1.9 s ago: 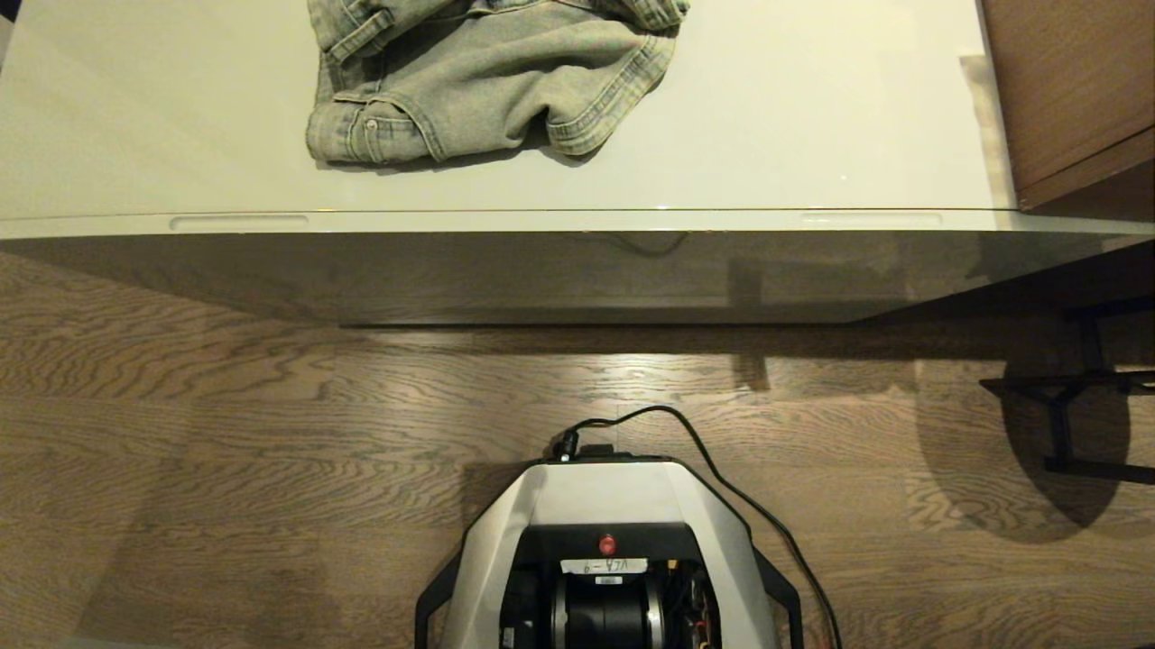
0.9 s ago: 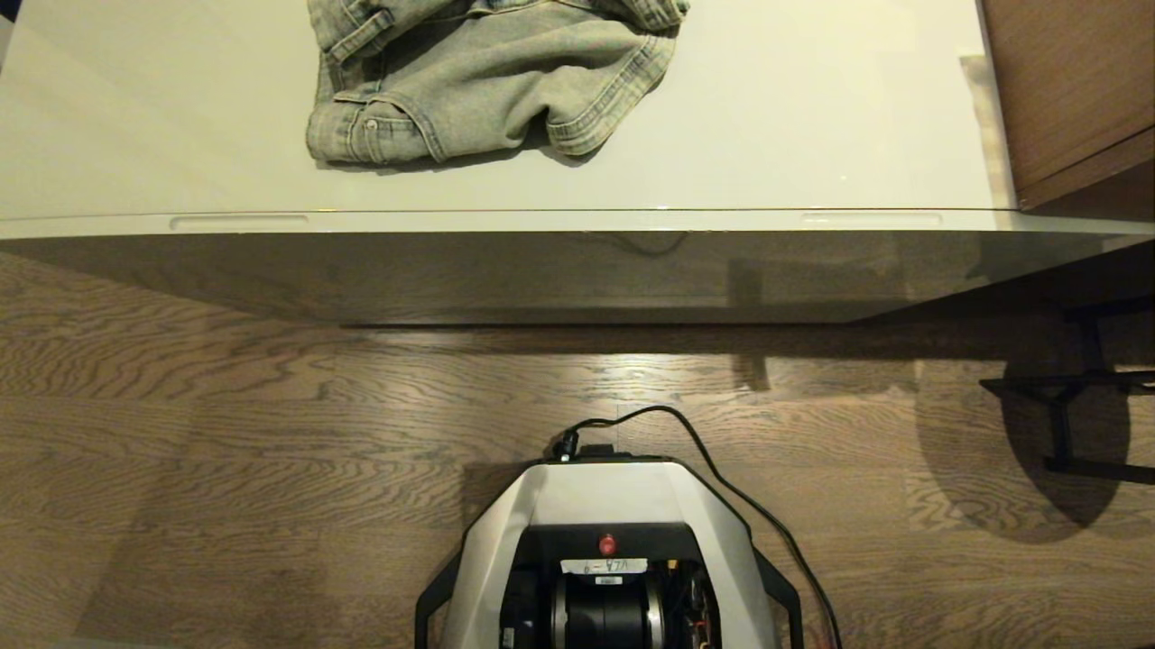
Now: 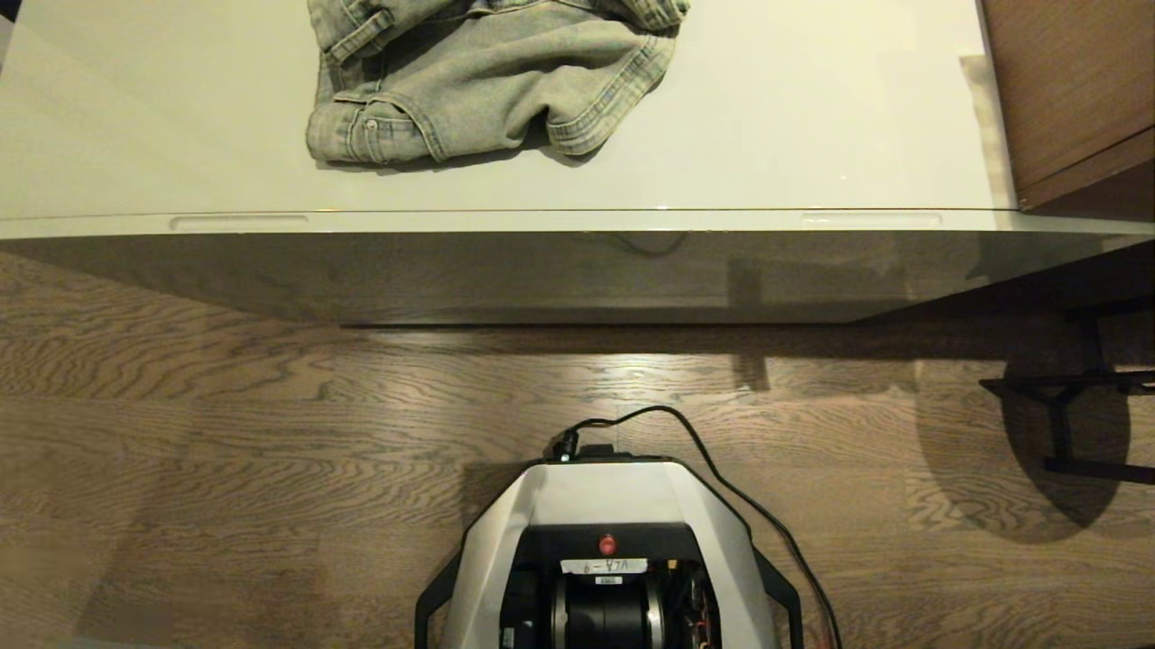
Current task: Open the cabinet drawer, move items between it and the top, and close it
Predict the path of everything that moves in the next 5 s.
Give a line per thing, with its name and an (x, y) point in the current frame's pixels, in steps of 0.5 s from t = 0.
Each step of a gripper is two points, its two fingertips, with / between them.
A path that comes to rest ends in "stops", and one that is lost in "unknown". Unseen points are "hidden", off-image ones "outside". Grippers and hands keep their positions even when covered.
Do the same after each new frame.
right gripper: outside outside outside outside outside outside (1017, 253)/(1020, 242) (953, 242)/(957, 232) (890, 231)/(894, 222) (840, 233)/(843, 226) (844, 292)/(846, 284)

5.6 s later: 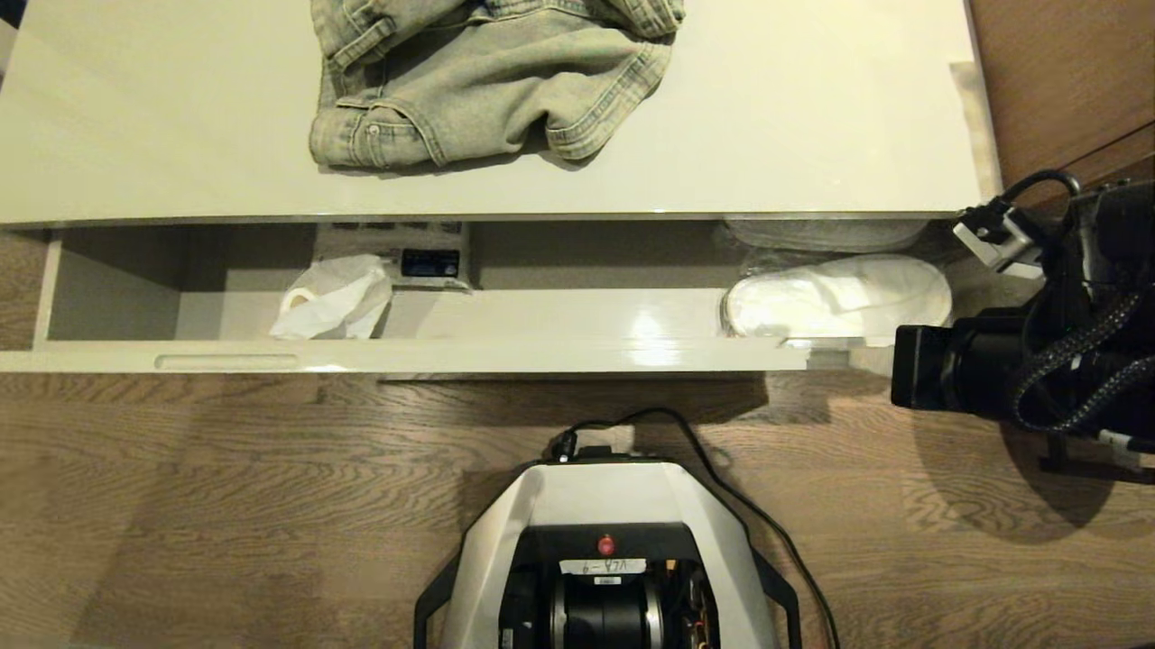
white cabinet drawer: (563, 297) (567, 355) (568, 401) stops
plastic-wrapped white slippers: (837, 301) (851, 372) (855, 428) stops
right gripper: (848, 362)/(850, 353) (965, 469)/(967, 459) (1046, 468)/(1049, 459) (1054, 443)/(1058, 434) (1045, 467)/(1049, 458) (1013, 458)/(1016, 449) (961, 412)/(963, 404) (940, 397)/(942, 390) (925, 383)/(927, 376) (907, 370)/(907, 363) (893, 367)/(891, 360)

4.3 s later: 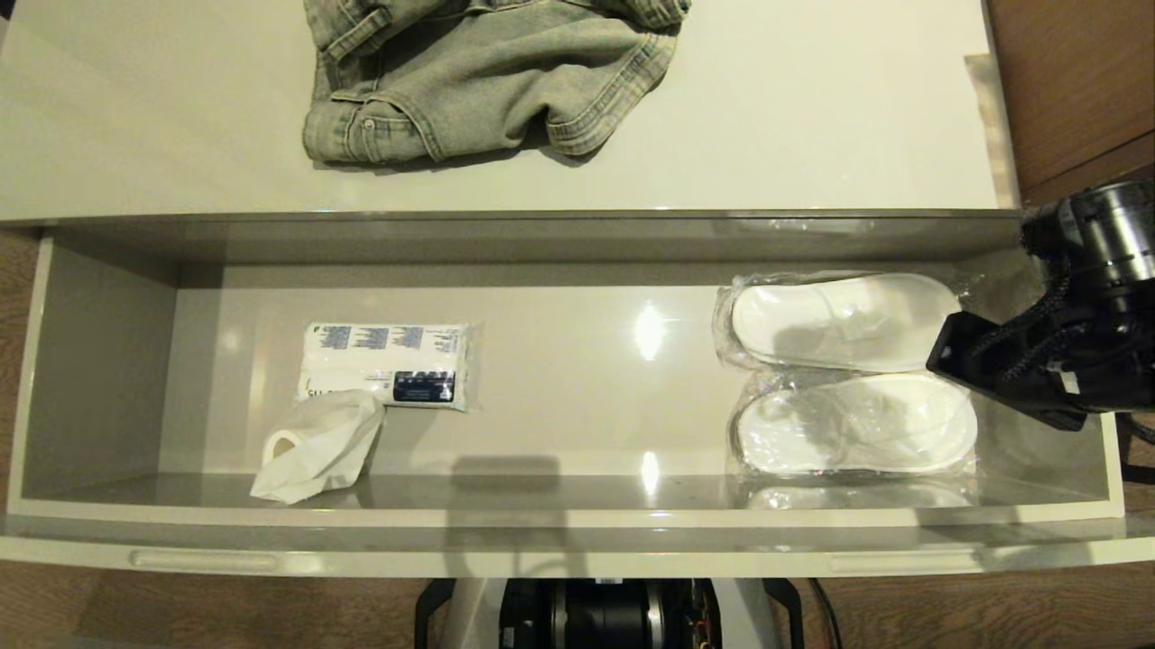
right gripper: (913, 371)/(915, 364) (900, 368)/(898, 361) (888, 366)/(884, 359) (916, 369)/(909, 360) (928, 380)/(904, 353) (937, 398)/(892, 357) (946, 415)/(881, 361) (942, 436)/(875, 377) (938, 458)/(870, 394) (924, 465)/(857, 399) (899, 460)/(836, 395)

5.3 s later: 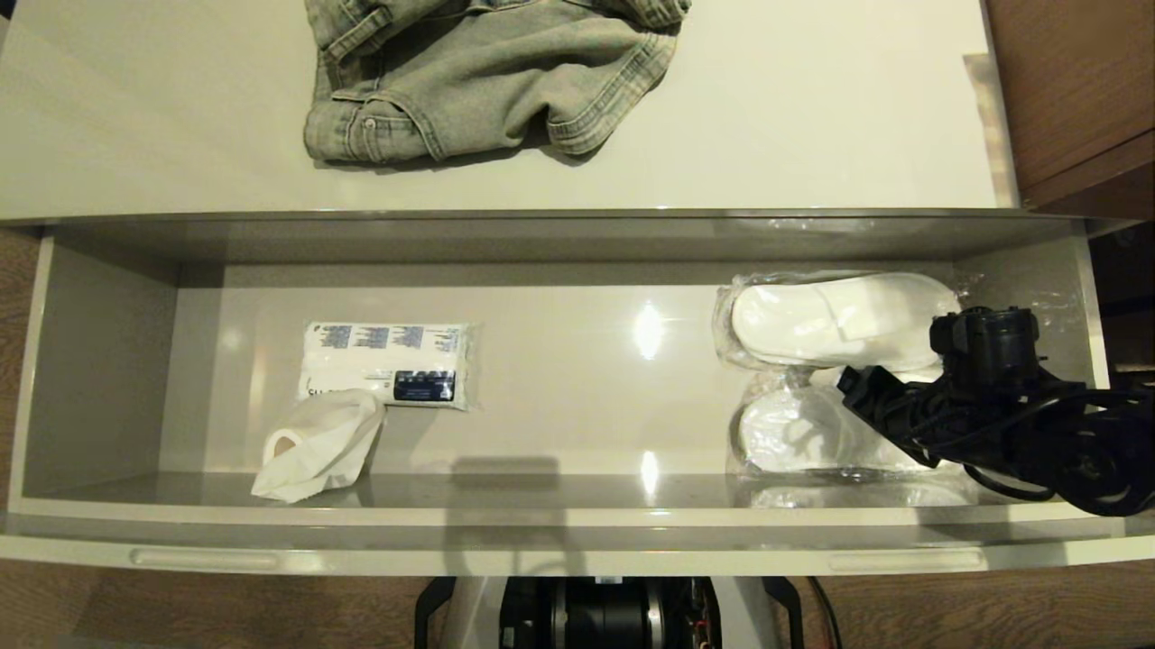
plastic-wrapped white slippers: (857, 425) (858, 425) (863, 425) (869, 425) (874, 425) (878, 426) stops
right gripper: (879, 452)/(816, 391) (879, 454)/(814, 391) (884, 454)/(821, 391) (890, 452)/(829, 391) (892, 450)/(836, 392) (893, 448)/(842, 396) (892, 445)/(850, 400) (892, 445)/(852, 402) (877, 433)/(864, 418) (878, 431)/(869, 420) (882, 433)/(875, 422)

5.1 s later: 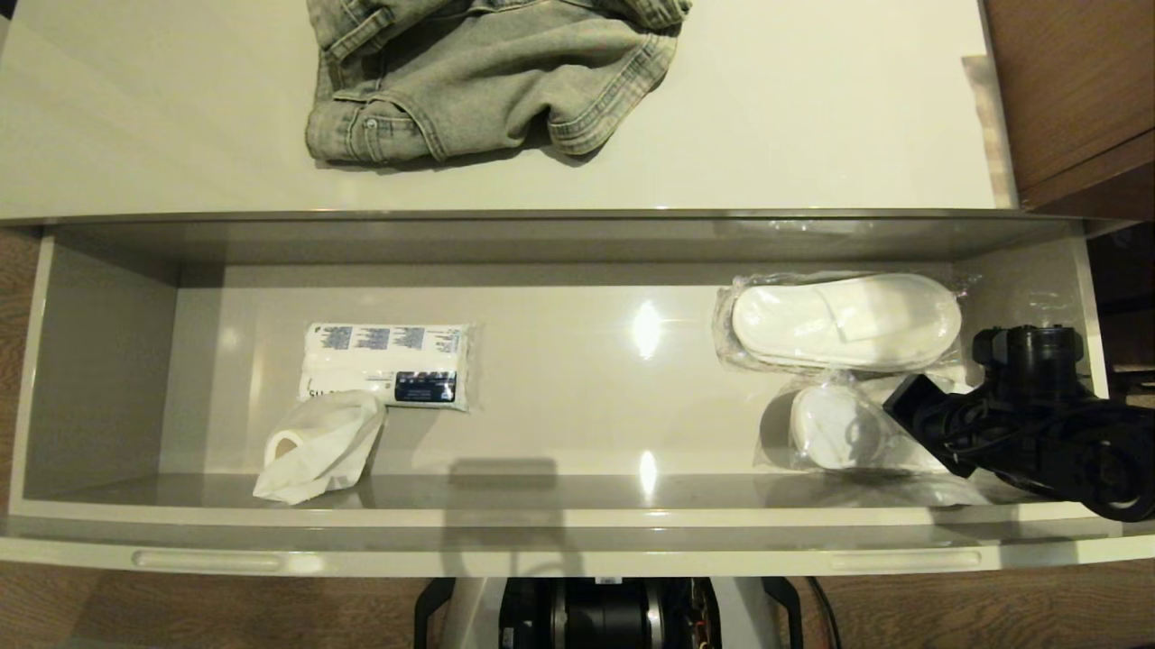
right gripper: (883, 433)/(875, 422) (884, 433)/(877, 422) (891, 428)/(884, 417) (899, 421)/(894, 411) (934, 387)/(931, 378) (981, 357)/(980, 348) (989, 361)/(988, 352) (923, 419)/(919, 409) (924, 445)/(904, 418) (950, 457)/(896, 394) (953, 464)/(893, 390)

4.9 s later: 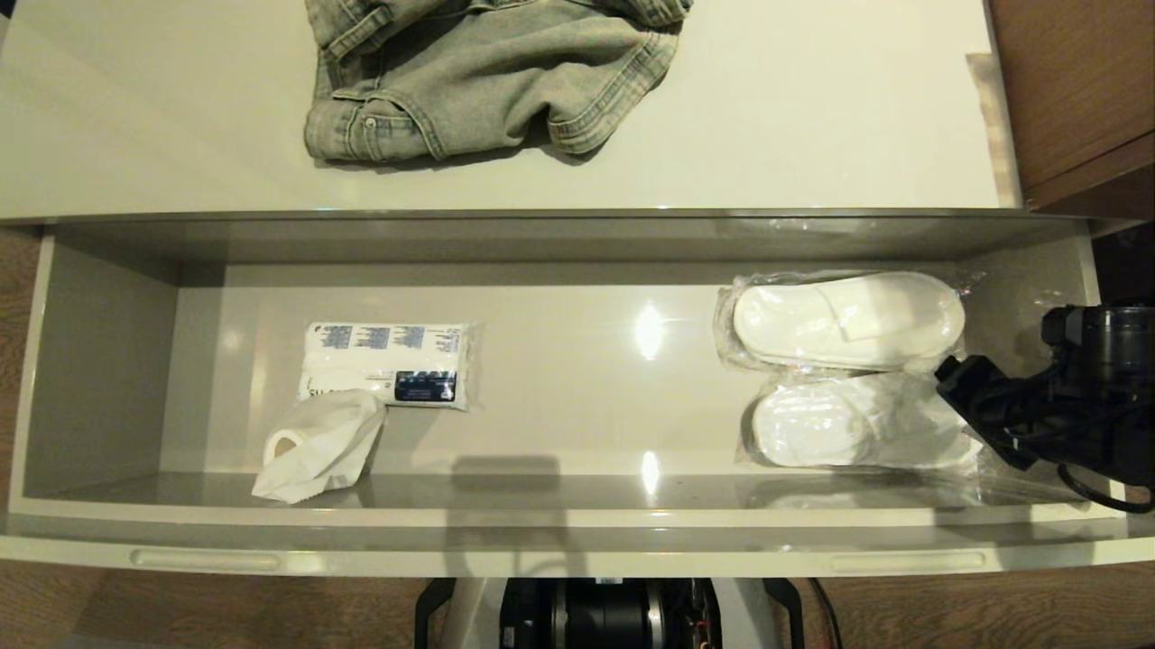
white cabinet drawer: (568, 397) (568, 397) (568, 398) (568, 400) (568, 403) (568, 408) (568, 416) (568, 422) (568, 426) (568, 432) (568, 436)
plastic-wrapped white slippers: (870, 420) (870, 422) (870, 426) (870, 430) (851, 435) (835, 440) (834, 446) (836, 450) (836, 453) (829, 456) (818, 458)
right gripper: (953, 463)/(893, 389) (951, 468)/(892, 396) (945, 473)/(888, 400) (938, 477)/(883, 403) (911, 479)/(862, 408) (887, 480)/(843, 412) (882, 482)/(839, 414) (879, 483)/(839, 418) (873, 483)/(838, 421) (858, 484)/(831, 428) (836, 487)/(819, 436)

